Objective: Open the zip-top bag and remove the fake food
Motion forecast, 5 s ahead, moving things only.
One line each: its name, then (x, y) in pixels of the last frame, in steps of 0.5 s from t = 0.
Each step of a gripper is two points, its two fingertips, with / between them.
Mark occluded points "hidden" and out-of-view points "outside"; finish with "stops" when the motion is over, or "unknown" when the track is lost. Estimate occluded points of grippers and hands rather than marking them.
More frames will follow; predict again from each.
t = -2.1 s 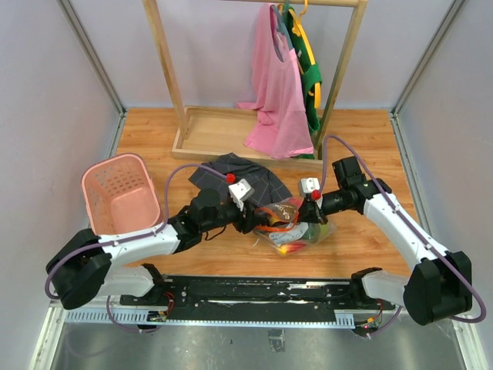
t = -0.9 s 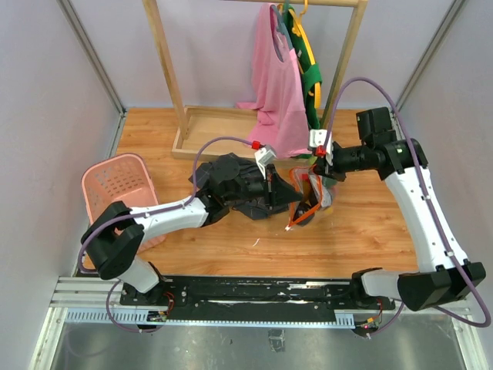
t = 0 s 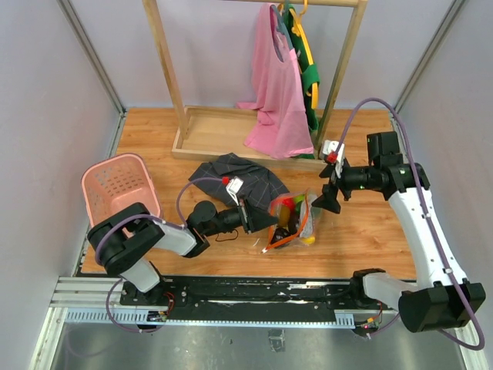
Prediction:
clear zip-top bag with orange zipper: (292, 220) (293, 220) (303, 209) (305, 210) (301, 219) (297, 221) (290, 224) (287, 225) (290, 228) (293, 230) (295, 230)
brown fake fruit: (283, 216) (286, 215) hidden hidden (284, 223) (280, 218) hidden (271, 225) (275, 232) hidden hidden
dark purple fake plum: (281, 236) (283, 236) (297, 228) (300, 229) (294, 237) (285, 235) (281, 243) (276, 241) (284, 246) (290, 250) (291, 250)
robot's left gripper: (278, 220)/(278, 220) (280, 217)/(280, 217) (288, 215)/(288, 215) (315, 197)/(315, 197) (276, 234)/(276, 234) (263, 220)/(263, 220) (266, 231)/(266, 231) (258, 230)/(258, 230) (245, 223)/(252, 225) (275, 231)/(282, 236) (280, 234)/(286, 238)
robot's right gripper: (311, 204)/(318, 177) (309, 211)/(319, 195) (307, 208)/(308, 207) (334, 173)/(335, 172) (295, 209)/(295, 208) (285, 208)/(285, 207) (263, 212)/(264, 212) (278, 209)/(278, 208) (277, 220)/(277, 219) stops

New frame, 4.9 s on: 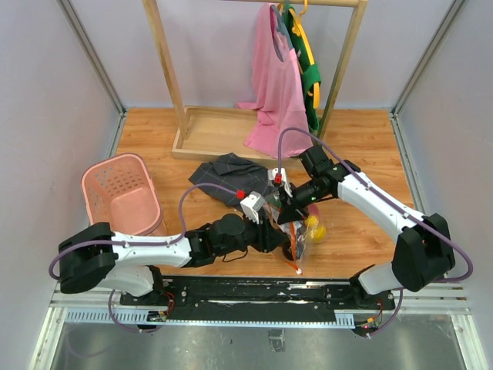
clear zip-top bag with orange zipper: (294, 230) (297, 230) (300, 228) (302, 227) (297, 224) (295, 224) (299, 223) (300, 222) (297, 223) stops
brown fake fruit: hidden hidden hidden hidden hidden hidden hidden hidden hidden (264, 225) (241, 201)
robot's left gripper: (280, 233)/(286, 237) (279, 237)/(293, 245) (279, 241)/(295, 248) (282, 239)/(295, 244) (278, 240)/(292, 245) (275, 230)/(290, 234) (281, 224)/(299, 229) (282, 222)/(297, 226) (270, 228)/(285, 232) (261, 229)/(275, 232) (241, 219)/(257, 222)
robot's right gripper: (278, 222)/(278, 221) (278, 222)/(278, 221) (278, 223)/(278, 222) (277, 223)/(277, 219) (286, 220)/(287, 207) (296, 214)/(296, 211) (294, 215)/(294, 214) (292, 218)/(292, 218) (292, 218)/(293, 215) (290, 214)/(291, 207) (289, 213)/(290, 206)

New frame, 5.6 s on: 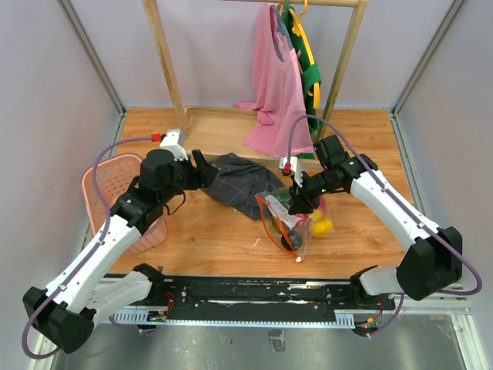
brown fake fruit: (210, 170) hidden hidden (146, 217) (147, 227) hidden (142, 233) stops
robot's left gripper: (200, 170)/(218, 170) (171, 169)/(190, 163) (128, 177)/(145, 164) (115, 191)/(137, 169) (166, 177)/(185, 169) (231, 195)/(241, 205) (241, 198)/(258, 208) (233, 203)/(247, 209) (238, 210)/(246, 213) (256, 221)/(260, 223) (276, 229)/(280, 232)
robot's right gripper: (289, 212)/(290, 204) (288, 213)/(289, 204) (286, 215)/(286, 205) (286, 219)/(286, 204) (285, 222)/(284, 201) (285, 222)/(285, 201) (281, 219)/(283, 199) (273, 219)/(278, 201) (271, 213)/(273, 209) stops

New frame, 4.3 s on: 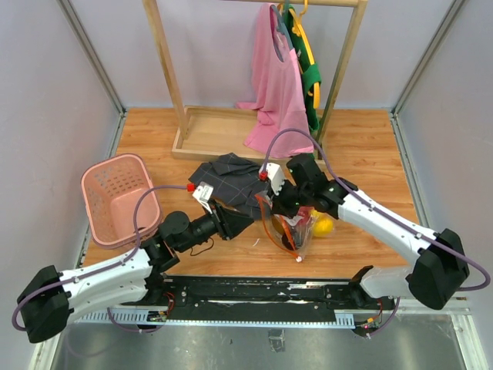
clear zip-top bag with orange zipper: (294, 224) (296, 224) (298, 224) (299, 222) (299, 220) (299, 218) (299, 217) (299, 215) stops
robot's left gripper: (249, 216)/(253, 219) (269, 226)/(273, 229) (282, 234)/(287, 237) (286, 234)/(293, 239) (286, 232)/(294, 238) (287, 234)/(294, 241) (286, 236)/(294, 245) (284, 233)/(295, 245) (281, 230)/(295, 242) stops
robot's right gripper: (272, 211)/(273, 210) (271, 210)/(271, 209) (270, 210)/(271, 209) (273, 217)/(277, 199) (305, 232)/(303, 202) (304, 233)/(301, 225) (304, 237)/(302, 233) (302, 239)/(301, 236) (300, 239)/(299, 237) (299, 238)/(298, 236) (298, 234)/(298, 232)

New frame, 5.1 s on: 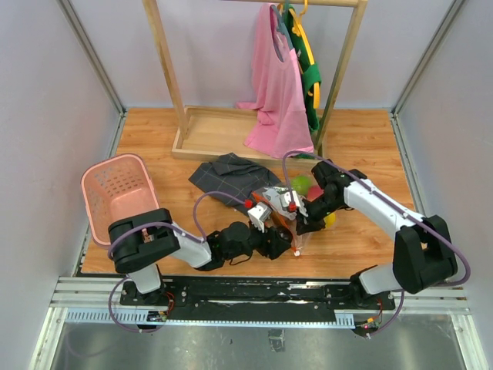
dark purple fake plum: (283, 237) (277, 240) (280, 240) (282, 237) (283, 233) (282, 228) (268, 209) (260, 197) hidden hidden (131, 234)
robot's left gripper: (279, 235)/(291, 244) (275, 243)/(284, 249) (281, 243)/(285, 248) (287, 236)/(290, 239) (287, 234)/(290, 236) (275, 228)/(282, 231) (237, 205)/(254, 214) (175, 164)/(202, 174) (151, 159)/(177, 170) (147, 161)/(172, 171) (151, 162)/(174, 173)
robot's right gripper: (298, 234)/(297, 231) (298, 239)/(292, 222) (297, 245)/(286, 214) (291, 247)/(279, 219) (287, 243)/(278, 222) (286, 243)/(278, 222) (282, 236)/(275, 214) (236, 199)/(232, 179) (167, 203)/(169, 185) (137, 211)/(146, 194) (134, 216)/(146, 191)

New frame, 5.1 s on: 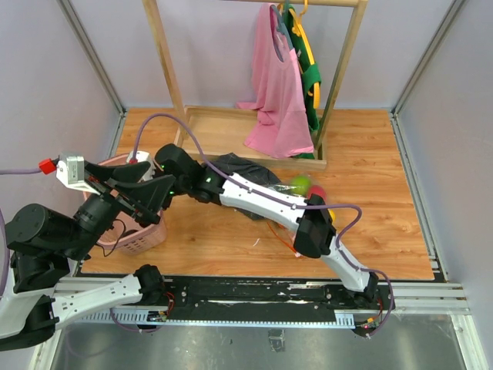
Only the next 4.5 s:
clear zip-top bag with orange zipper: (295, 213) (295, 213) (295, 213) (295, 213) (296, 213) (290, 204) (256, 179) (261, 180) (297, 182) (321, 180)
dark purple fake plum: (131, 234) (129, 235) hidden (148, 212) (149, 213) (149, 214) (147, 217) (148, 217) hidden hidden
robot's left gripper: (152, 162)/(175, 174) (201, 172)/(219, 195) (263, 201)/(271, 232) (274, 208)/(274, 225) (277, 199)/(276, 212) (279, 188)/(279, 188) (254, 131)/(254, 131) (276, 164)/(276, 164) (314, 155)/(314, 155) (306, 147)/(306, 147)
robot's right gripper: (136, 218)/(147, 192) (229, 201)/(229, 172) (301, 199)/(308, 172) (308, 198)/(317, 175) (309, 199)/(317, 176) (316, 194)/(327, 175) (319, 190)/(331, 172) (317, 199)/(323, 177) (320, 192)/(321, 182) (322, 184)/(327, 175)

